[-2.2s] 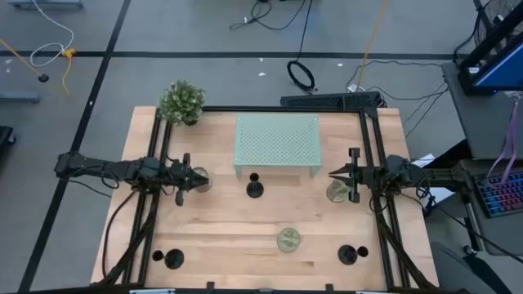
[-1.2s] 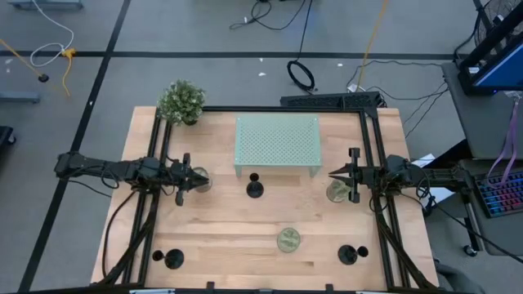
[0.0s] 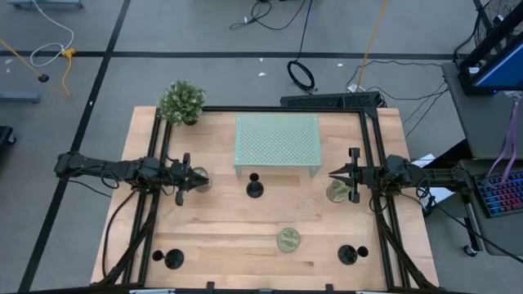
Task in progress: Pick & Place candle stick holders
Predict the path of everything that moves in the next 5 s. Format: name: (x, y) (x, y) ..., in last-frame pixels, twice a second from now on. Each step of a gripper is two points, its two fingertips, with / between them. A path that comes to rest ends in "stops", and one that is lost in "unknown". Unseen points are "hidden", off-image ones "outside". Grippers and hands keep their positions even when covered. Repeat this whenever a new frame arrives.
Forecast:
robot's left gripper: (209, 181)/(209, 183) (209, 181)/(209, 183) (209, 181)/(209, 183) (209, 181)/(209, 183) (209, 181)/(209, 183) (209, 180)/(209, 183) (209, 180)/(209, 182) (209, 180)/(209, 182) (209, 176)/(208, 180) (208, 172)/(206, 181) (217, 173)/(216, 182)

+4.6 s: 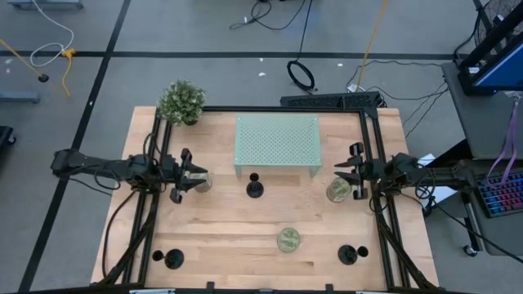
black candlestick holder: (255, 185) (255, 185) (255, 185) (255, 185) (255, 186) (253, 190) (248, 182) (250, 139) (251, 114) stops
robot's left gripper: (208, 172)/(206, 181) (221, 174)/(220, 182) (243, 178)/(243, 186) (251, 180)/(252, 188) (263, 180)/(264, 187) (262, 191)/(262, 191) (256, 178)/(256, 178) (256, 111)/(256, 112) (258, 107)/(258, 108) (257, 110)/(258, 110) (257, 110)/(258, 112)
robot's right gripper: (334, 173)/(333, 166) (331, 173)/(330, 164) (329, 174)/(328, 165) (328, 174)/(327, 165) (327, 175)/(327, 166) (327, 175)/(326, 166) (325, 176)/(324, 167) stops

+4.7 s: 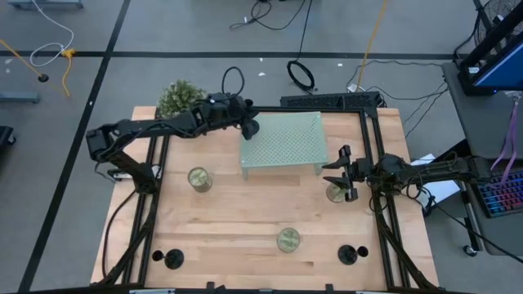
robot's left gripper: (257, 110)/(258, 111) (256, 109)/(259, 114) (249, 113)/(254, 124) (224, 153)/(223, 168) (202, 215)/(193, 224) (185, 246)/(177, 253) (175, 248)/(167, 253) (177, 233)/(170, 240) (167, 239)/(161, 247) (162, 257)/(155, 265) (173, 253)/(168, 262)

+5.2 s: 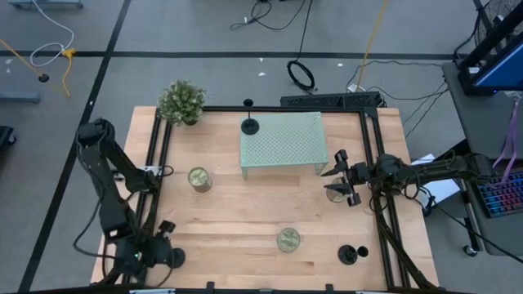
black candlestick holder: (169, 256) (170, 256) (178, 252) (191, 238) (214, 217) (229, 200) (233, 197) (234, 197) (234, 197) (235, 200) (238, 204)
robot's left gripper: (173, 255)/(168, 264) (178, 247)/(173, 255) (181, 246)/(179, 250) (198, 234)/(197, 238) (222, 217)/(220, 221) (237, 193)/(237, 197) (242, 191)/(243, 198) (243, 191)/(244, 197) (241, 194)/(241, 200) stops

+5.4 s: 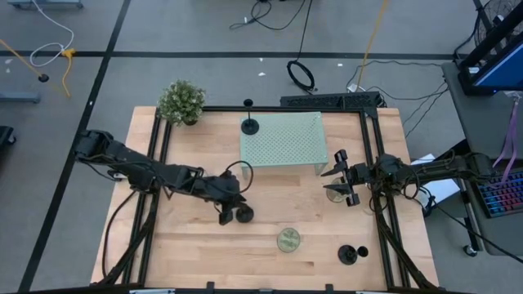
black candlestick holder: (240, 208) (259, 193) (274, 143) (282, 123) (283, 113) stops
robot's left gripper: (246, 201)/(247, 205) (263, 187)/(262, 191) (279, 136)/(280, 140) (285, 118)/(286, 122) (286, 105)/(288, 108) (281, 106)/(283, 109) (280, 104)/(284, 110) (276, 99)/(280, 107) (267, 102)/(270, 112) (261, 123)/(263, 133) (261, 132)/(263, 142)
robot's right gripper: (324, 186)/(322, 177) (324, 186)/(322, 177) (323, 186)/(321, 177) (323, 186)/(321, 177) (321, 187)/(319, 178) (321, 187)/(319, 178) (321, 187)/(319, 178) (321, 187)/(319, 178) (344, 214)/(336, 206) (370, 240)/(360, 236) (370, 255)/(360, 252)

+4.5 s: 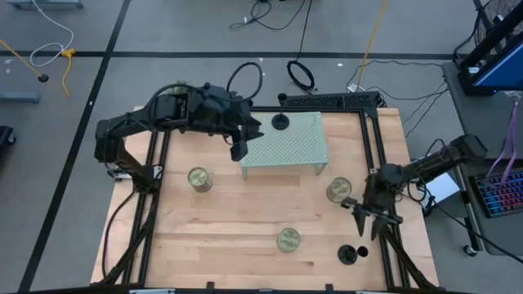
black candlestick holder: (352, 254) (352, 254) (352, 254) (350, 254) (343, 249) (326, 211) (318, 155) (310, 110) stops
robot's left gripper: (261, 123)/(263, 133) (261, 132)/(263, 142) (261, 132)/(263, 142) (261, 131)/(263, 141) (250, 136)/(253, 145) (225, 136)/(227, 145) (221, 138)/(223, 148) (221, 135)/(223, 145) (221, 137)/(223, 147) (220, 137)/(223, 147) (207, 149)/(211, 158)
robot's right gripper: (370, 240)/(360, 236) (370, 255)/(360, 252) (360, 258)/(350, 254) (350, 256)/(346, 254) (344, 253)/(343, 253) (310, 213)/(309, 213) (297, 148)/(297, 147) (313, 105)/(313, 104) (309, 106)/(309, 105) (308, 109)/(311, 107) (316, 123)/(320, 119)

